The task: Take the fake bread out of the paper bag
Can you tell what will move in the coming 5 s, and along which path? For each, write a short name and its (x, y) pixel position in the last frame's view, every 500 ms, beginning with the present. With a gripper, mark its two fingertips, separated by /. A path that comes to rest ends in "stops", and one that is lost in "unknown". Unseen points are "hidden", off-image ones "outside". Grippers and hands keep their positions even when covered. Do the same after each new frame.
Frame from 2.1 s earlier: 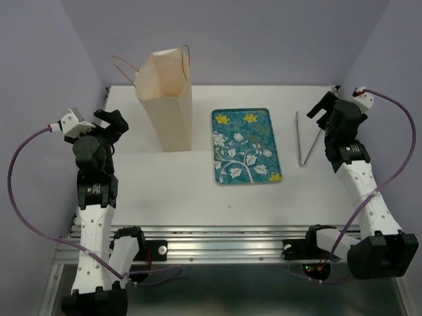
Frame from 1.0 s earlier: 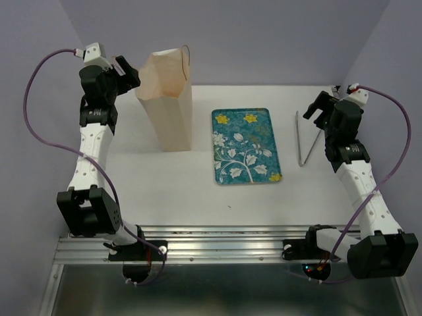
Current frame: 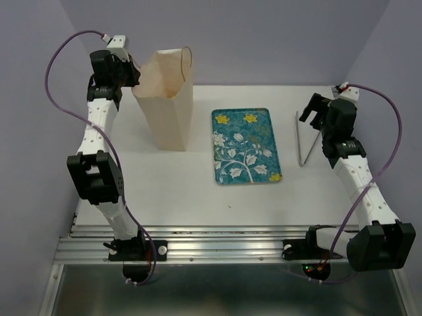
brown paper bag: (166, 100) (165, 96) (173, 127) (170, 129) (169, 130) stops
metal tongs: (307, 138) (307, 138) (307, 138) (307, 138) (307, 138) (306, 138) (304, 131) (296, 124) (249, 140) (220, 160) (210, 151)
long braided bread loaf: hidden (152, 101) (164, 134) (166, 138) (164, 140) (164, 142) (164, 142) (165, 143) stops
robot's left gripper: (138, 73)/(138, 73) (159, 70)/(159, 70) (187, 128)/(187, 128) (183, 121)/(183, 121) (182, 126)/(182, 126) (182, 129)/(182, 129) (183, 128)/(183, 128) (183, 125)/(183, 125) stops
robot's right gripper: (307, 108)/(329, 116) (309, 110)/(332, 118) (310, 119)/(332, 128) (305, 136)/(325, 145) (296, 145)/(316, 152) (295, 139)/(314, 145) (301, 139)/(307, 141) (297, 122)/(305, 125) (242, 145)/(248, 142) (218, 166)/(222, 162) (206, 153)/(213, 152)

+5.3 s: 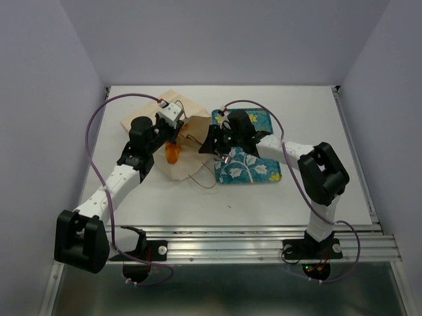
metal tongs: (204, 146) (199, 152) (197, 156) (196, 157) (195, 158) (197, 156) (202, 155) (214, 152) (235, 163) (262, 177) (274, 162)
long braided bread loaf: (168, 144) (169, 142) (170, 142) (170, 142) (170, 142) (171, 142) (174, 147) (182, 145) (198, 153) (228, 164) (249, 147)
robot's right gripper: (198, 152)/(206, 153) (192, 153)/(201, 155) (189, 158)/(197, 161) (188, 159)/(196, 162) (190, 161)/(195, 163) (191, 160)/(195, 162) (198, 156)/(203, 157) (210, 154)/(214, 154) (230, 164)/(235, 163) (256, 181)/(262, 180) (271, 168)/(279, 168)

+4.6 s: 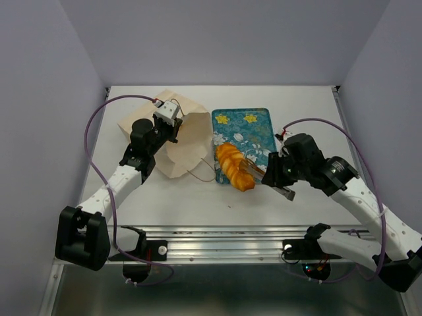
metal tongs: (267, 180) (276, 158) (277, 148) (280, 155) (280, 155) (280, 152) (260, 148) (226, 158) (205, 150) (194, 145) (191, 142)
long braided bread loaf: (235, 167) (253, 143) (255, 133) (257, 138) stops
robot's right gripper: (261, 181)/(268, 180) (271, 162)/(278, 162) (272, 145)/(279, 145) (273, 155)/(279, 156) (272, 156)/(281, 157) (272, 153)/(283, 154) (257, 150)/(264, 148) (219, 165)/(225, 158) (200, 153)/(207, 144) (197, 148)/(206, 139) (193, 145)/(202, 136)

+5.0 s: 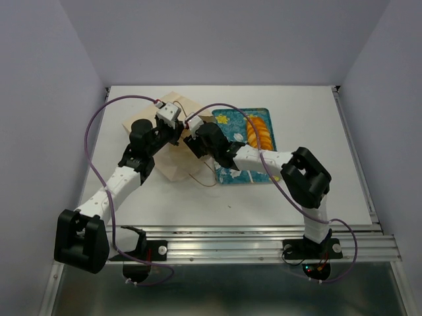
brown paper bag: (171, 135) (167, 134) (164, 134) (164, 133) (159, 133) (159, 133) (171, 135) (180, 137) (182, 137) (183, 135) (182, 131)
metal tongs: (191, 142) (187, 142) (183, 143) (181, 142) (179, 140) (183, 142) (197, 146) (211, 153) (219, 156) (240, 165) (261, 177)
small croissant: (183, 131) (181, 130) hidden hidden hidden hidden (183, 134) (190, 138) (195, 139) (207, 143) (224, 154)
robot's left gripper: (186, 123)/(186, 123) (183, 122)/(183, 122) (182, 122)/(182, 122) (182, 121)/(182, 121) (178, 120)/(178, 120) (179, 122)/(179, 122) (189, 123)/(189, 123) (198, 128)/(198, 128) (198, 128)/(198, 128) (198, 128)/(198, 128) (195, 124)/(195, 124)
robot's right gripper: (193, 145)/(202, 136) (189, 145)/(199, 136) (187, 149)/(197, 141) (183, 148)/(193, 140) (180, 147)/(188, 140) (184, 148)/(188, 144) (195, 152)/(199, 149) (203, 152)/(207, 149) (214, 157)/(218, 155) (238, 175)/(241, 172) (257, 183)/(261, 181)

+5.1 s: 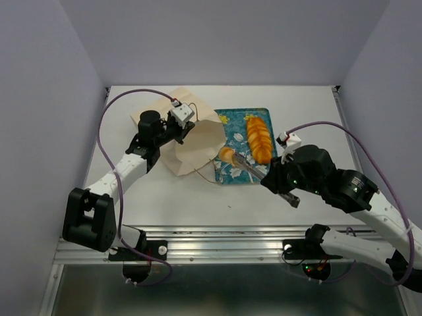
brown paper bag: (181, 130) (187, 130) (187, 133) (185, 138) (185, 138) (185, 138) (184, 138) stops
metal tongs: (265, 179) (269, 156) (255, 139) (244, 138) (246, 140) (250, 141) (238, 156) (221, 176) (208, 161) (196, 146) (193, 147)
small croissant: (228, 156) (249, 124) (240, 110) (230, 116) (231, 120) (232, 123) stops
robot's left gripper: (194, 124)/(194, 124) (194, 125)/(194, 125) (191, 137)/(191, 137) (189, 141)/(189, 141) (189, 141)/(189, 141) (189, 140)/(189, 140) (188, 134)/(188, 134) (189, 131)/(189, 131) (191, 130)/(191, 130) stops
robot's right gripper: (261, 180)/(265, 178) (268, 157)/(273, 156) (255, 133)/(260, 132) (242, 137)/(246, 136) (239, 148)/(248, 145) (243, 144)/(253, 141) (245, 158)/(252, 152) (218, 183)/(224, 175) (198, 153)/(205, 147) (192, 148)/(200, 145) (187, 146)/(195, 143)

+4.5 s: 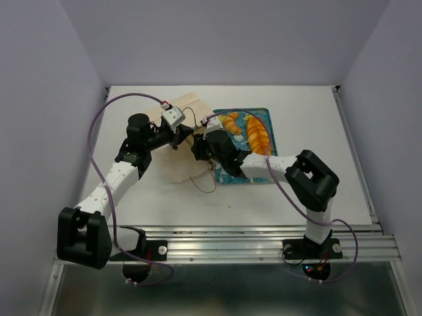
brown paper bag: (183, 137) (181, 137) (180, 138) (184, 137) (189, 135) (193, 134) (196, 132) (195, 132) (193, 133) (191, 135) (189, 136)
metal tongs: (195, 145) (193, 147) (190, 149) (190, 156) (190, 164) (192, 162) (194, 158) (195, 154) stops
robot's right gripper: (191, 148)/(199, 145) (187, 146)/(195, 143) (185, 152)/(195, 148) (187, 155)/(197, 152) (189, 170)/(198, 165) (190, 164)/(201, 159) (195, 160)/(208, 157) (198, 157)/(211, 154) (198, 155)/(211, 151) (192, 159)/(204, 153) (191, 159)/(199, 155)

